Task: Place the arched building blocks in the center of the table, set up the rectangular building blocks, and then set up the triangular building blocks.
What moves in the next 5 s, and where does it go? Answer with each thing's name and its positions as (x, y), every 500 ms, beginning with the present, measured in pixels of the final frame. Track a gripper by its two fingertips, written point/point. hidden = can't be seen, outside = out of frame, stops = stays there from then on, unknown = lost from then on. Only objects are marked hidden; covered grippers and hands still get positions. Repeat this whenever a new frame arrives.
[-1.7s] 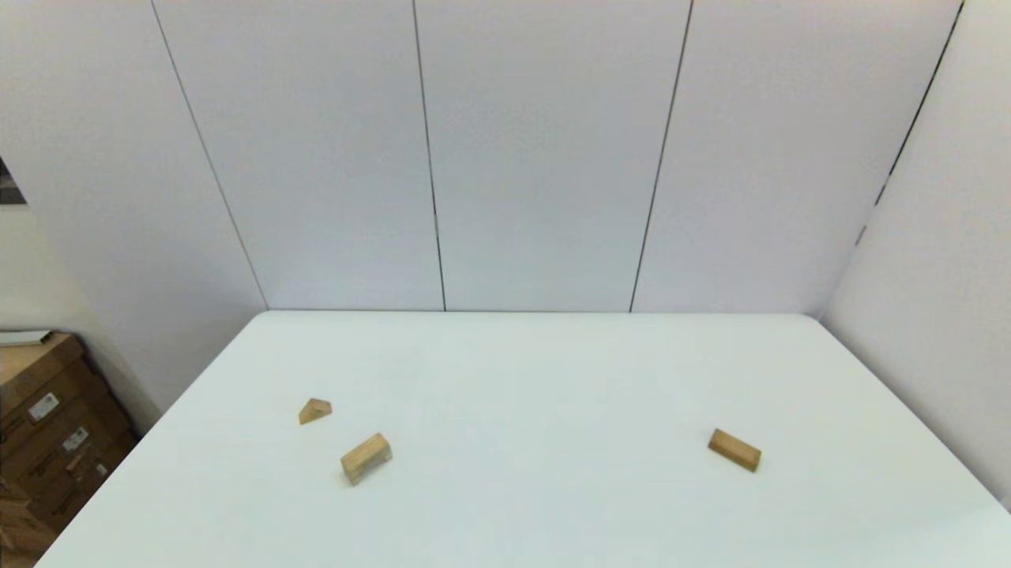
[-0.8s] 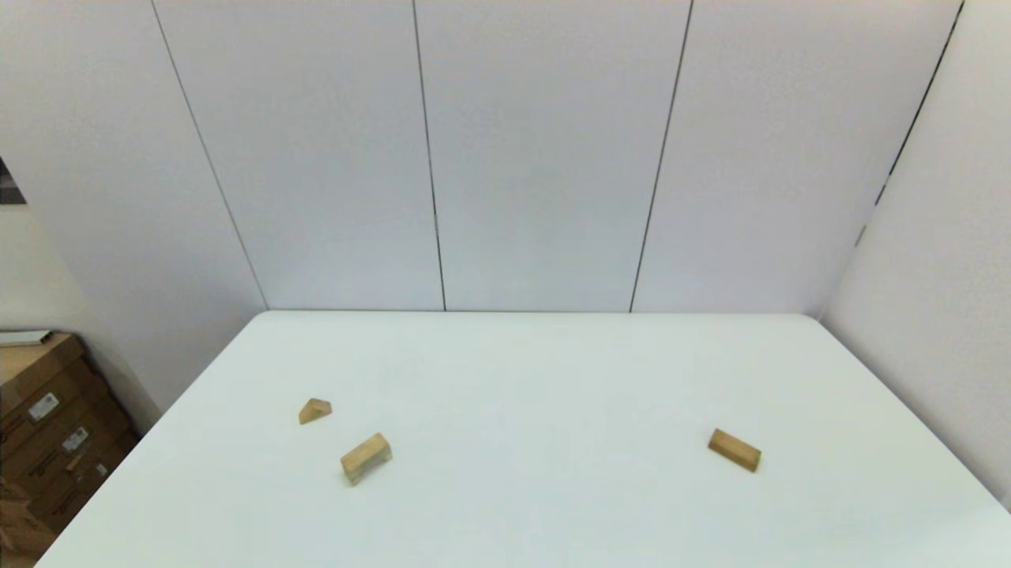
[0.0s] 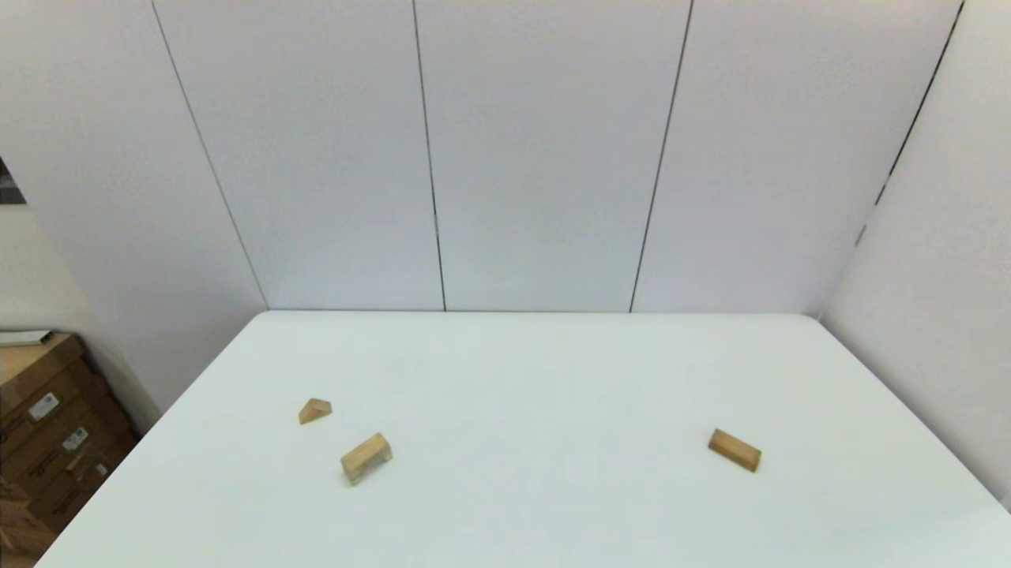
robot's left gripper: outside outside (58, 437)/(159, 447) (133, 474)/(201, 512) (209, 480)/(261, 517) (299, 433)/(356, 449) (343, 425)/(397, 438) (333, 431)/(382, 455) (334, 434)/(379, 464) (336, 438)/(380, 469) (345, 445)/(377, 467)

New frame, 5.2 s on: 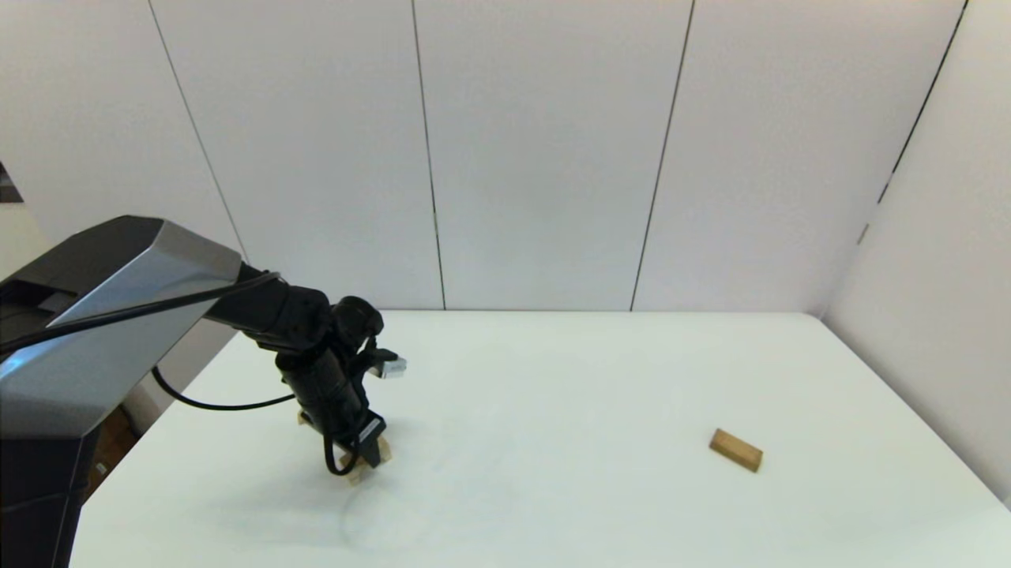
arched wooden block: (366, 459) (371, 454) (411, 424) (443, 431) (478, 438) (514, 460) (527, 477) stops
robot's left gripper: (351, 449)/(373, 464) (361, 448)/(371, 456) (402, 418)/(412, 429) (452, 434)/(454, 451) (473, 428)/(474, 445) (510, 451)/(511, 468) (526, 469)/(526, 486) (528, 471)/(529, 488) (527, 469)/(528, 486) (523, 465)/(524, 483) (522, 449)/(525, 499)

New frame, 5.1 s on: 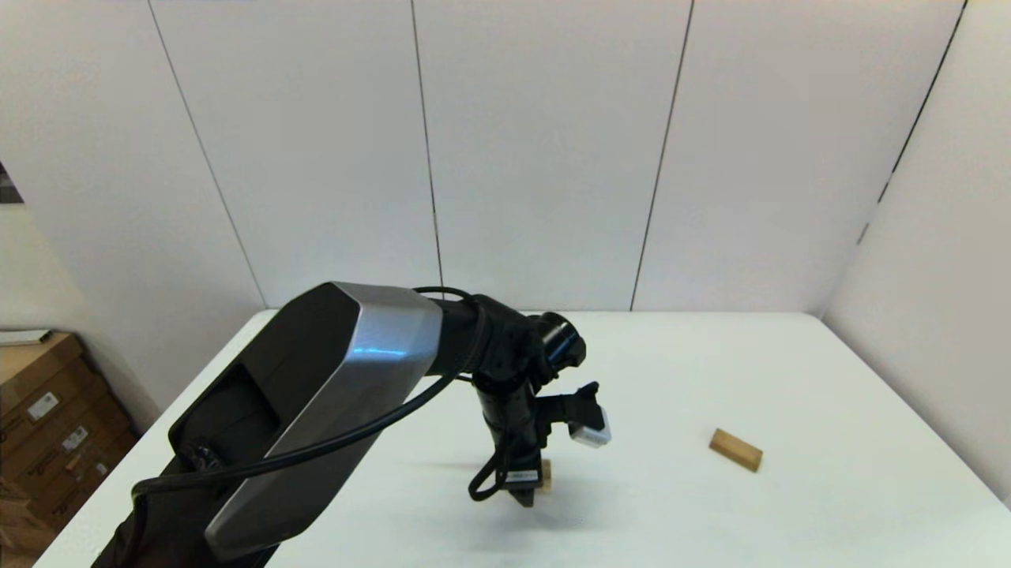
robot's left gripper: (522, 444)/(525, 499) (501, 382)/(520, 444) (352, 266)/(400, 326) outside/(96, 349) outside/(17, 515) outside outside outside outside outside outside

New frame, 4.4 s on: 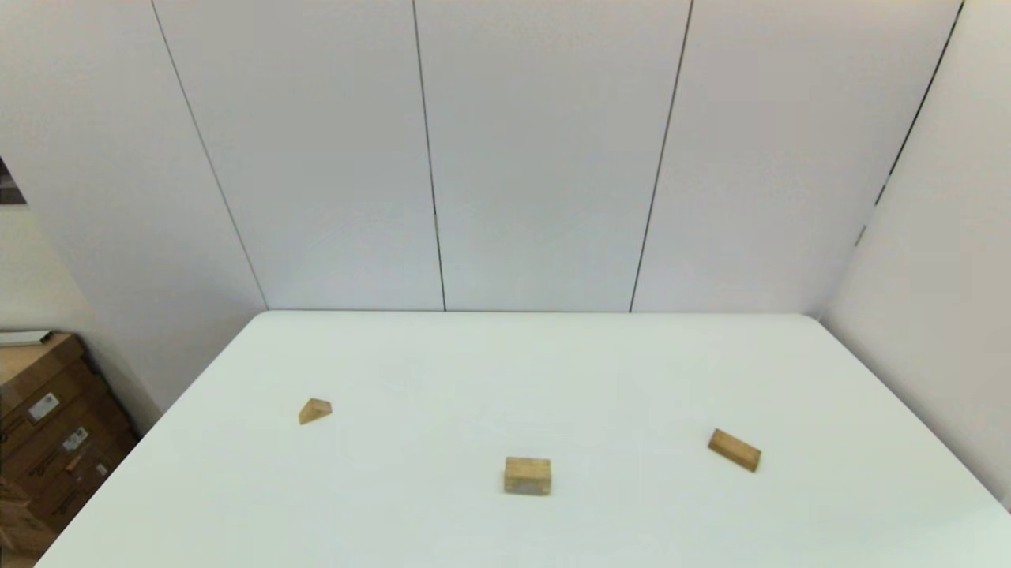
robot's right gripper: outside outside outside outside outside (962, 429)/outside (779, 318)/(857, 311) (771, 449)/(824, 420) (759, 470)/(797, 434) (735, 455)/(765, 416) (734, 465)/(756, 422)

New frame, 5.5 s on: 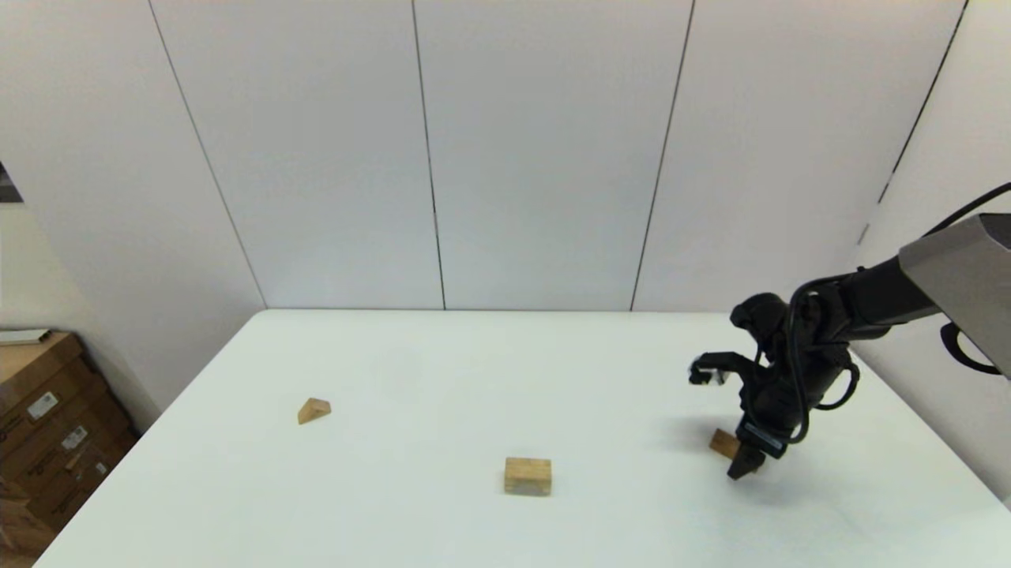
rectangular wooden block: (735, 450) (735, 450) (735, 450) (738, 437) (705, 394) (650, 403) (613, 435) (574, 446) (553, 453) (534, 459) (528, 460)
robot's right gripper: (731, 475)/(750, 431) (725, 475)/(743, 431) (730, 457)/(736, 442) (733, 443)/(738, 432) (701, 391)/(705, 379) (645, 417)/(645, 400) (612, 449)/(607, 432) (574, 457)/(569, 440) (539, 483)/(536, 466) (528, 484)/(527, 466) (529, 469)/(529, 452)

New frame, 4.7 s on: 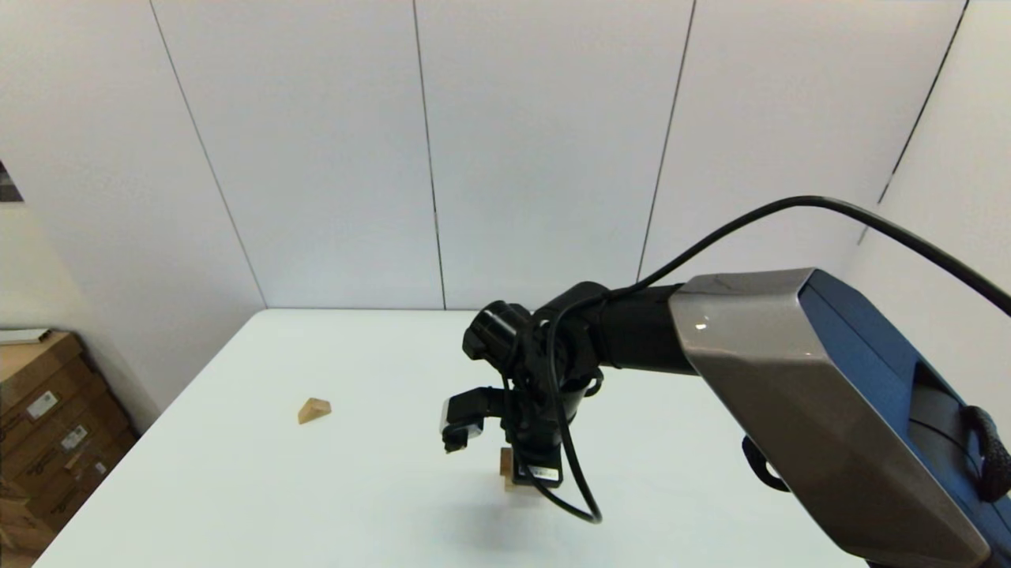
robot's right gripper: (526, 471)/(525, 455) (531, 469)/(531, 452) (531, 472)/(531, 456) (531, 473)/(531, 456) (530, 472)/(529, 456) (528, 472)/(527, 456) (528, 473)/(527, 457) (528, 474)/(528, 457) (529, 475)/(528, 458) (529, 488)/(528, 444) (534, 473)/(535, 412)

